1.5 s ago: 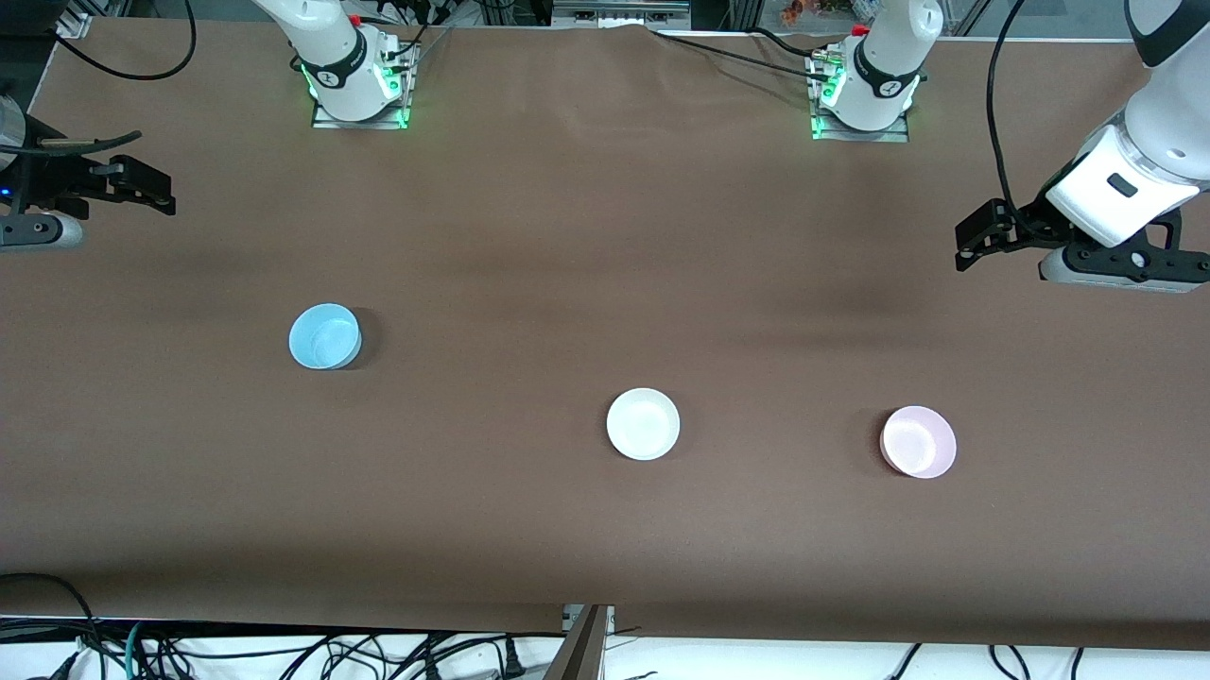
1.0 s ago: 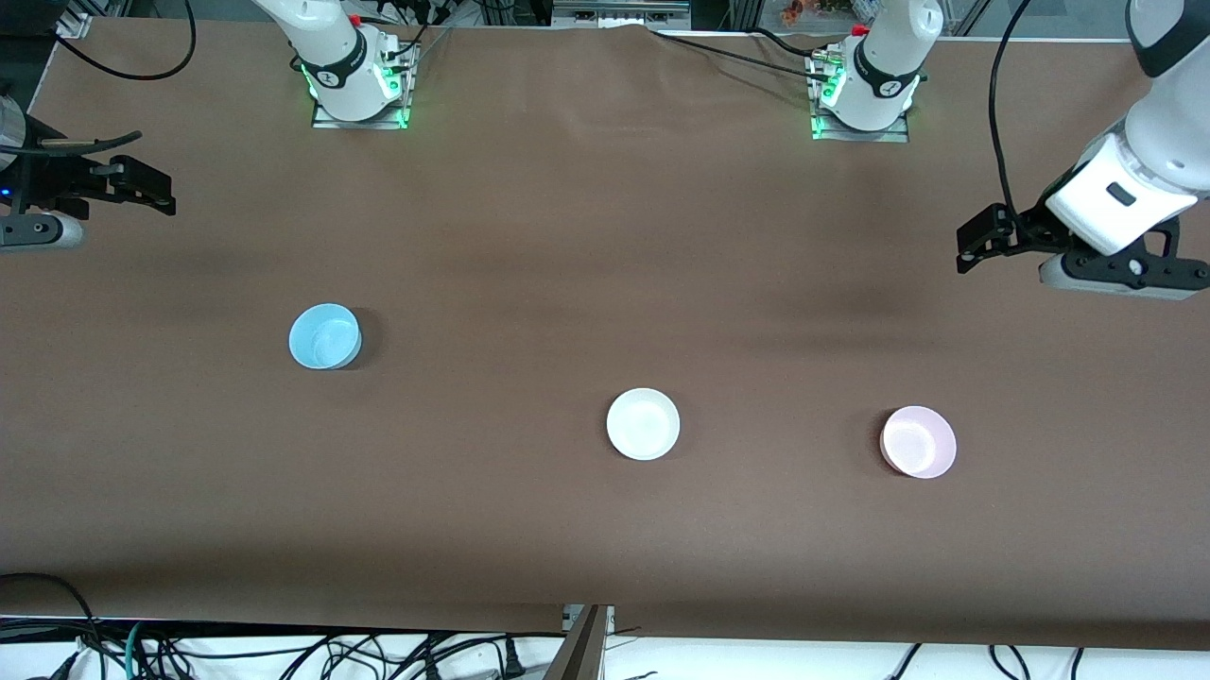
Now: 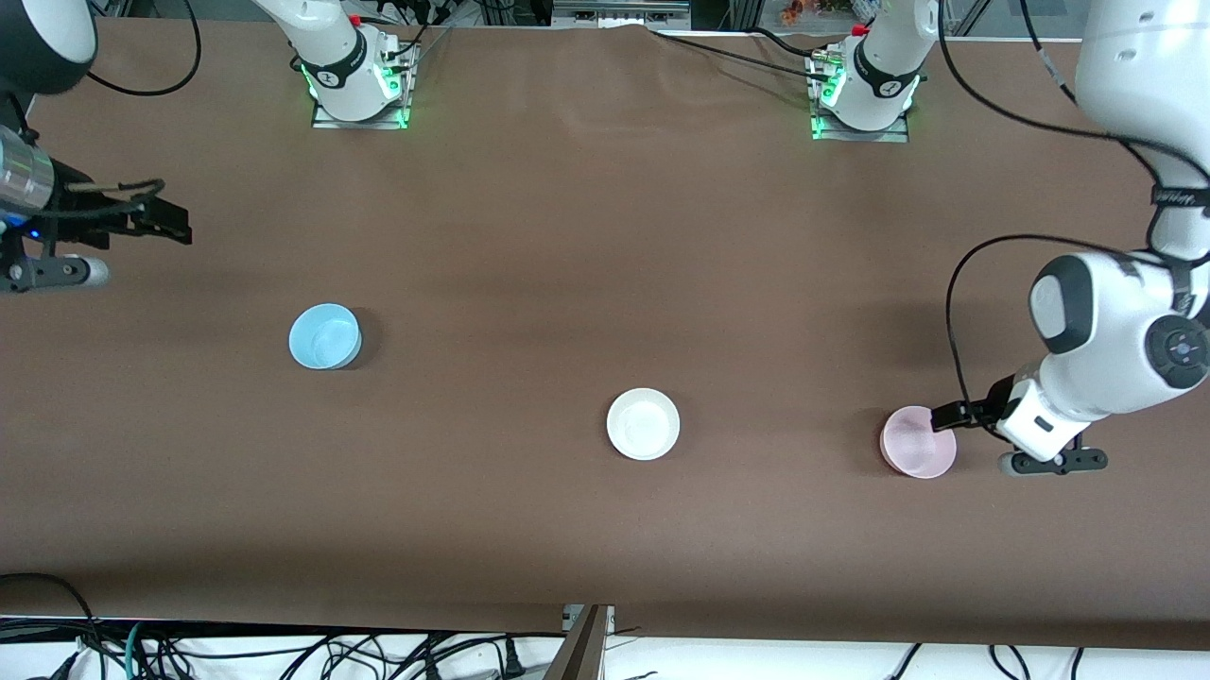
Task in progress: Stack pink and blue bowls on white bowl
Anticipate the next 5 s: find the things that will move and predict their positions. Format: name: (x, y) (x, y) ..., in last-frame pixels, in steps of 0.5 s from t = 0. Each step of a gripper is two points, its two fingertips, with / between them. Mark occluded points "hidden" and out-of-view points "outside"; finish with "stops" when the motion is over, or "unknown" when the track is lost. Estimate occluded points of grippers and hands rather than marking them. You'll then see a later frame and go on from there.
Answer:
pink bowl: (919, 442) (919, 442) (919, 442) (918, 440) (897, 443) (828, 442) (731, 425) (703, 420) (675, 416) (652, 413) (648, 417)
robot's left gripper: (934, 426)/(988, 422) (925, 441)/(974, 437) (930, 437)/(973, 435) (945, 438)/(952, 437) (941, 441)/(942, 441) (856, 439)/(857, 439) (758, 409)/(759, 409) (691, 379)/(692, 378) (671, 379)/(672, 378) (679, 396)/(680, 395) (671, 398)/(672, 397)
robot's right gripper: (109, 241)/(185, 237) (145, 289)/(212, 285) (170, 327)/(229, 327) (219, 344)/(270, 345) (254, 341)/(300, 345) (269, 330)/(313, 335) (270, 326)/(309, 331) (289, 328)/(302, 330) (295, 330)/(295, 330) (278, 334)/(279, 335) (296, 345)/(297, 345)

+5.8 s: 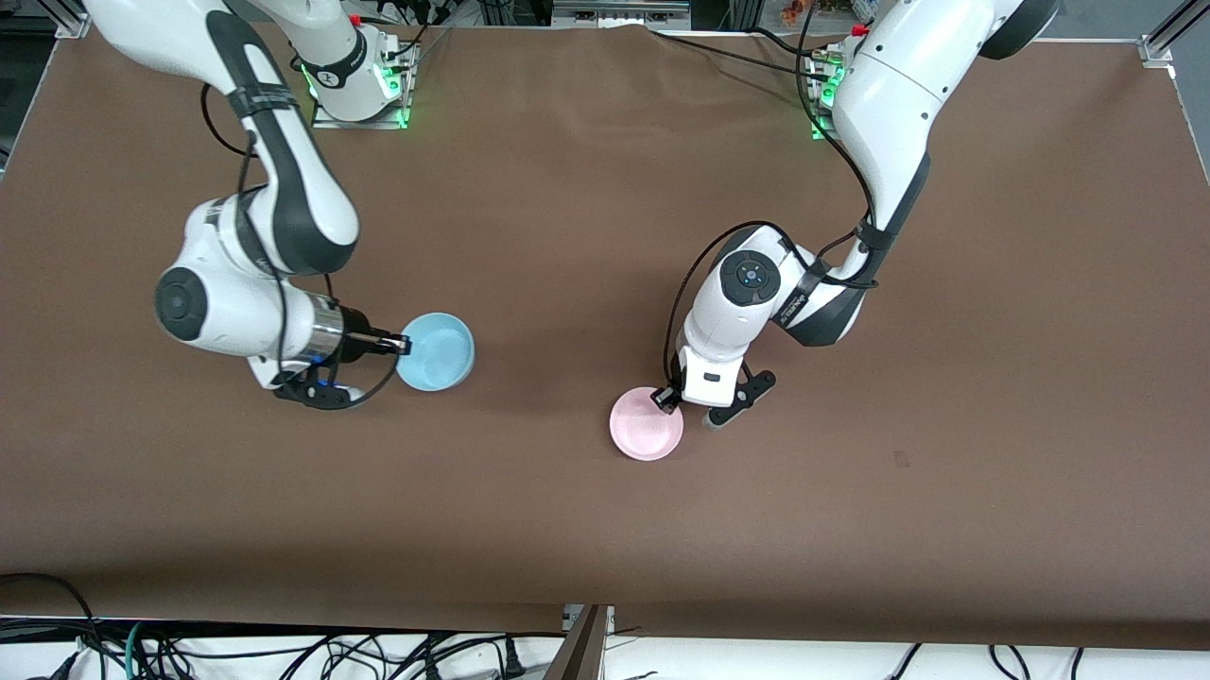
blue bowl: (435, 351) (503, 367) (577, 383) (628, 397) (642, 409) (648, 415) (651, 417) (648, 417) (645, 417) (628, 408) (624, 406)
robot's left gripper: (665, 409)/(678, 400) (664, 428)/(687, 411) (730, 450)/(756, 429) (849, 461)/(882, 439) (948, 458)/(992, 440) (988, 443)/(1040, 433) (1008, 406)/(1066, 396) (1057, 379)/(1119, 371) (1036, 337)/(1100, 331) (1004, 296)/(1070, 293) (1005, 277)/(1074, 274)
robot's right gripper: (404, 349)/(405, 349) (467, 358)/(468, 358) (561, 373)/(561, 374) (610, 382)/(610, 383) (616, 398)/(617, 398) (626, 409)/(626, 409) (626, 408)/(626, 409) (623, 409)/(623, 410) (618, 406)/(624, 409) (595, 390)/(630, 409) (572, 387)/(614, 409)

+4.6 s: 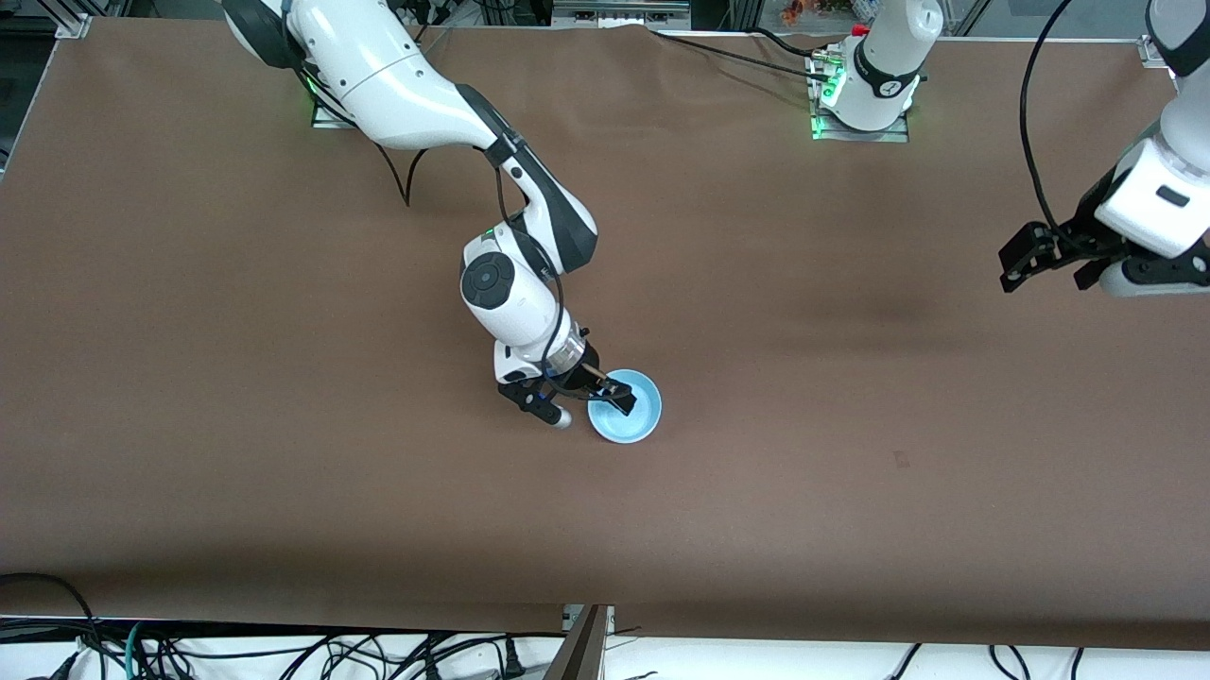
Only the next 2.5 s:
robot's left gripper: (1005, 286)/(1073, 283) (1001, 277)/(1070, 274) (987, 253)/(1064, 257) stops
robot's right gripper: (588, 389)/(627, 411) (563, 386)/(607, 408) (468, 379)/(524, 389) (297, 331)/(363, 324) (131, 249)/(210, 248) (90, 194)/(169, 194)

